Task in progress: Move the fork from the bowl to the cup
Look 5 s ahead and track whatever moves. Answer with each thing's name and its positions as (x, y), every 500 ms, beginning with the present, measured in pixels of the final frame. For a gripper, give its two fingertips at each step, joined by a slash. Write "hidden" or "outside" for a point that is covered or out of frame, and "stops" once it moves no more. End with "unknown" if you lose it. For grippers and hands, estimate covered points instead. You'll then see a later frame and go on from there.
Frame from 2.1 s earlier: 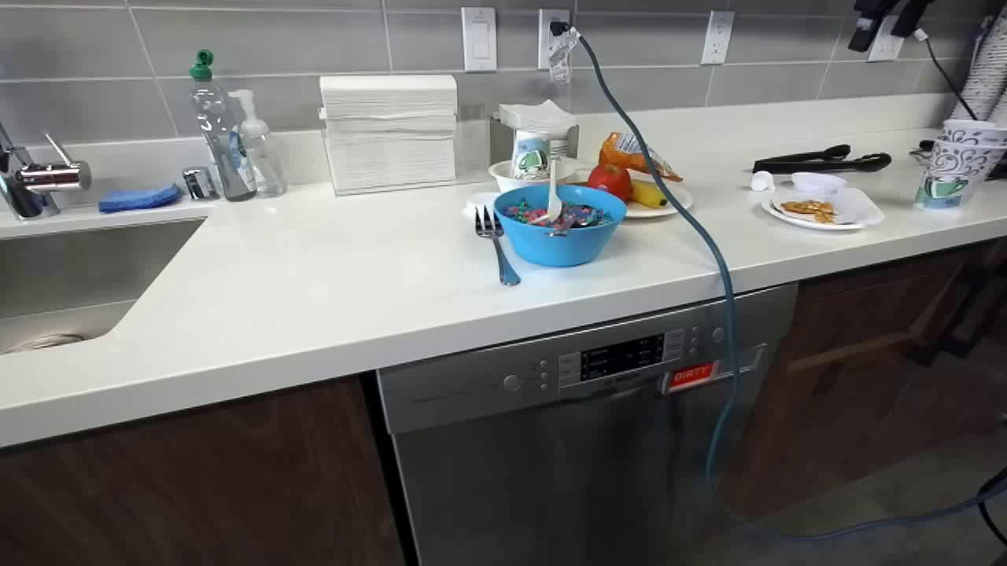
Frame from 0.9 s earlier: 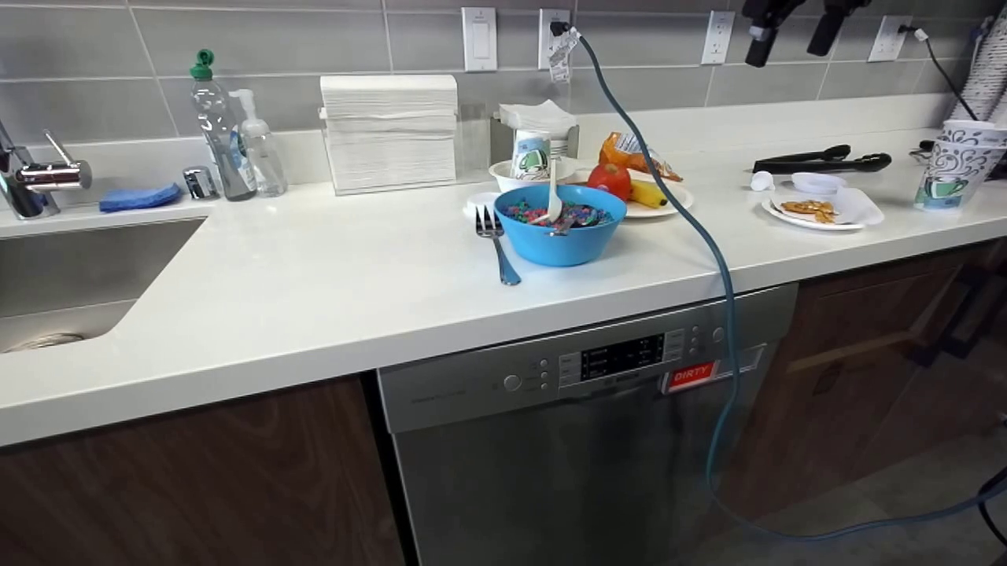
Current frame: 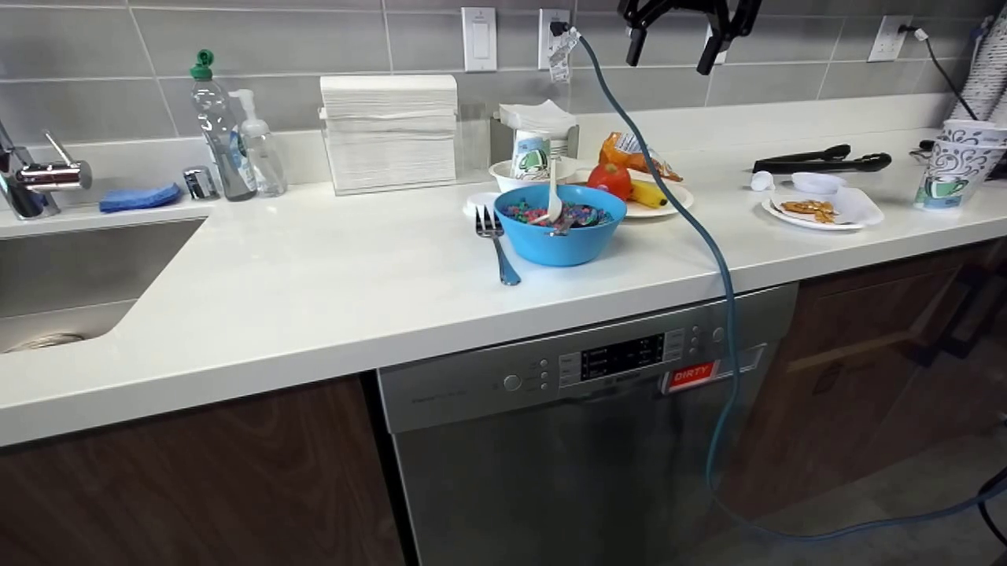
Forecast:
white plastic fork: (554, 190) (554, 190) (554, 190) (554, 190) (554, 190) (554, 187) (555, 181) (578, 148) (535, 97) (560, 25) (655, 8)
gripper: (700, 73)/(635, 66) (671, 93)/(608, 87) (622, 121)/(563, 116) (592, 147)/(537, 142) (573, 165)/(537, 162) (555, 171)/(551, 171) (548, 151)/(545, 151) (575, 121)/(572, 122) (521, 73)/(517, 72) outside outside

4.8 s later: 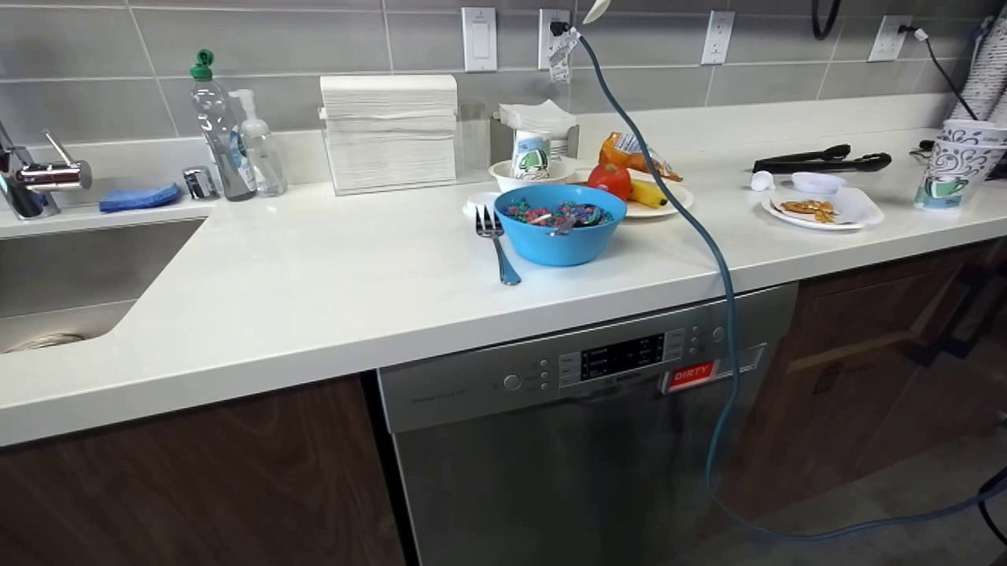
white plastic fork: (599, 3) (739, 16) (867, 3) (870, 2) (905, 0) (959, 4) hidden hidden hidden (998, 88) (987, 115)
gripper: outside (762, 0)/outside outside outside outside outside outside outside outside outside outside

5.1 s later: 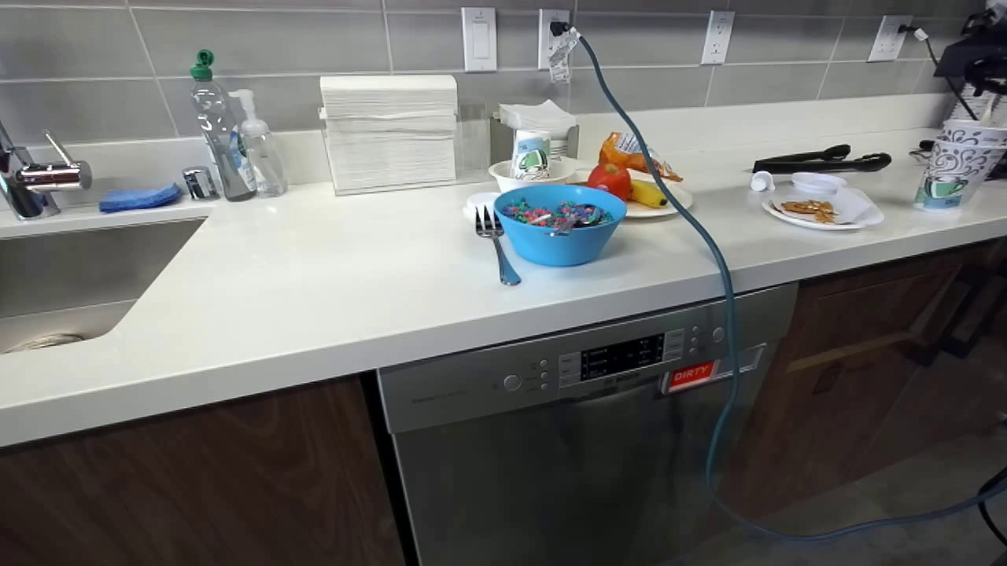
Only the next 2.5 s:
white plastic fork: (985, 119) (972, 136) stops
gripper: outside (991, 82)/(987, 82) (992, 97)/(987, 97) outside/(983, 91) outside/(953, 23) outside/(992, 26)

